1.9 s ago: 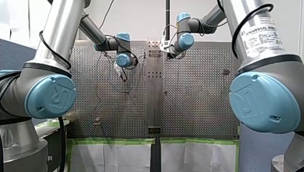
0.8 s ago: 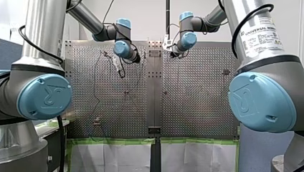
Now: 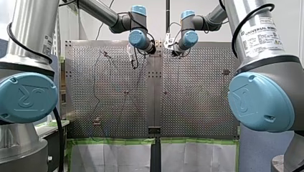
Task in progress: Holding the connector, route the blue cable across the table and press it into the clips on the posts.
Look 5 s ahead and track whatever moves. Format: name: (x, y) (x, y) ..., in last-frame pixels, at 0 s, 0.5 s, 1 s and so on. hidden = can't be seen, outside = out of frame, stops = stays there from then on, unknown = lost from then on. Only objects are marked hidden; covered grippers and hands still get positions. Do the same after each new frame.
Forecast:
thin blue cable with connector: (131, 88) (131, 88) (132, 87) (132, 87) (132, 87) (131, 88) (131, 89) (130, 96) (133, 114) (132, 118) (133, 117)
robot's left gripper: (153, 48) (156, 54) (155, 47) (156, 52) (154, 53) (152, 58) (151, 59) (149, 69) (148, 77) (151, 79) (152, 87)
robot's right gripper: (174, 53) (174, 53) (174, 53) (174, 53) (174, 53) (173, 54) (173, 57) (174, 64) (174, 70) (175, 80) (177, 88)

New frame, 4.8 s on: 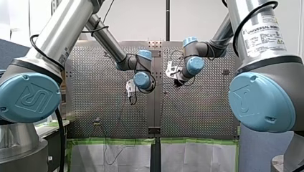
thin blue cable with connector: (132, 118) (134, 116) (135, 114) (137, 112) (137, 110) (137, 109) (138, 109) (139, 108) (140, 107) stops
robot's left gripper: (151, 86) (155, 92) (158, 97) (159, 95) (154, 91) (152, 94) (155, 97) (159, 92) (167, 88) (170, 89) (174, 96)
robot's right gripper: (176, 83) (178, 95) (182, 93) (186, 93) (189, 95) (190, 92) (192, 92) (191, 92) (192, 92) (193, 92) (195, 92)

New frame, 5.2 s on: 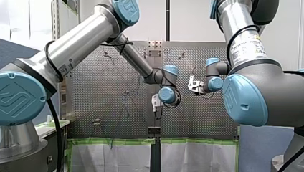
thin blue cable with connector: (142, 106) (142, 105) (142, 105) (142, 105) (143, 105) (143, 103) (143, 100) (143, 96) (143, 93) stops
robot's left gripper: (176, 99) (180, 96) (180, 93) (177, 98) (178, 95) (178, 92) (178, 84) (177, 75) (179, 66) (175, 64) (175, 64)
robot's right gripper: (196, 92) (197, 92) (197, 92) (198, 92) (198, 92) (198, 91) (198, 81) (199, 69) (200, 56) (199, 51) (198, 51)

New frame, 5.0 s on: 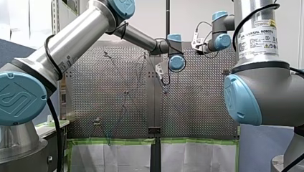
robot's left gripper: (175, 64) (173, 57) (172, 57) (170, 58) (171, 61) (174, 56) (167, 48) (168, 36) (169, 61) (169, 63) (161, 55)

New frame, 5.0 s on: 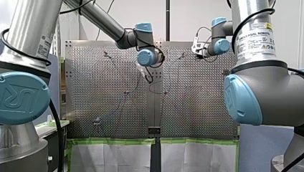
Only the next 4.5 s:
robot's left gripper: (161, 55) (153, 54) (148, 62) (142, 69) (136, 78) (131, 86) stops

